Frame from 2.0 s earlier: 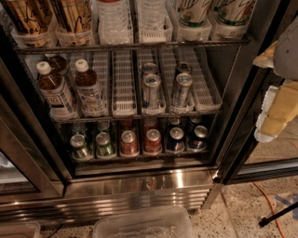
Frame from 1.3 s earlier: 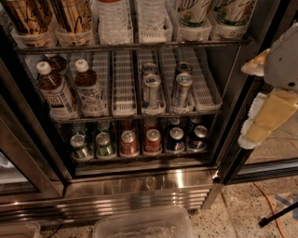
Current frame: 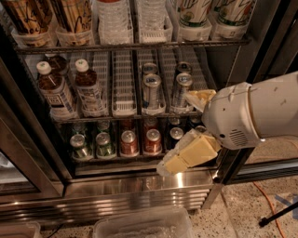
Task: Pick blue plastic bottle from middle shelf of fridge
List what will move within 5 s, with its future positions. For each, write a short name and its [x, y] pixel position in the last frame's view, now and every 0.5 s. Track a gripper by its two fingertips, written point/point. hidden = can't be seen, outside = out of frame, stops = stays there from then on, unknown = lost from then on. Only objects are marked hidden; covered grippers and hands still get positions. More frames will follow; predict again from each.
robot gripper with yellow fingers: [160, 171]/[185, 95] [142, 173]/[177, 100] [124, 175]/[168, 105] [129, 161]/[180, 109] [133, 147]/[192, 112] [137, 147]/[197, 115] [135, 148]/[196, 115] [116, 162]/[179, 122] [92, 169]/[156, 126] [69, 172]/[134, 128] [60, 167]/[127, 124]

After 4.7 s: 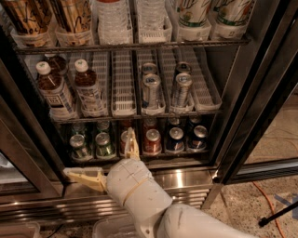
robot gripper with yellow fingers: [64, 171]/[130, 128] [64, 163]/[129, 121] [74, 149]/[136, 113] [74, 146]/[134, 111] [72, 137]/[129, 102] [74, 134]/[127, 102] [80, 125]/[119, 104] [79, 127]/[120, 104] [82, 123]/[116, 103] [81, 121]/[114, 99] [78, 116]/[111, 94]

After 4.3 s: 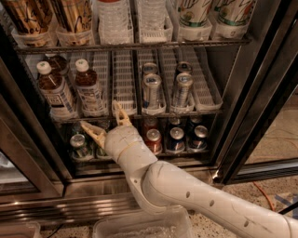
tea bottle with blue label: [89, 88] [89, 88] [89, 88] [89, 88] [89, 88] [88, 89] [88, 88] [87, 88] [87, 87] [91, 83] [101, 78]
slim silver can: [151, 92] [151, 92] [151, 92] [151, 92] [151, 92] [151, 92] [151, 92] [151, 92] [151, 92] [151, 92] [162, 92]
robot gripper with yellow fingers: [81, 122]/[115, 101] [79, 117]/[112, 96] [77, 113]/[109, 91] [75, 107]/[106, 87] [73, 104]/[106, 86] [76, 102]/[103, 86] [77, 101]/[102, 86] [78, 101]/[101, 84] [78, 100]/[101, 83] [81, 96]/[102, 78] [87, 90]/[109, 73]

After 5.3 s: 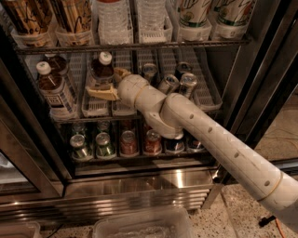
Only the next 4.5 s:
tea bottle with blue label: [101, 76] [101, 75] [100, 76] [95, 78] [88, 82] [72, 88] [65, 95] [64, 102] [69, 110] [77, 118]
robot gripper with yellow fingers: [86, 89]/[109, 70] [86, 88]/[109, 69] [85, 89]/[108, 69] [80, 91]/[104, 71] [73, 96]/[98, 74] [58, 107]/[80, 78] [51, 116]/[72, 83] [50, 123]/[71, 89] [55, 134]/[79, 98] [63, 146]/[88, 108]

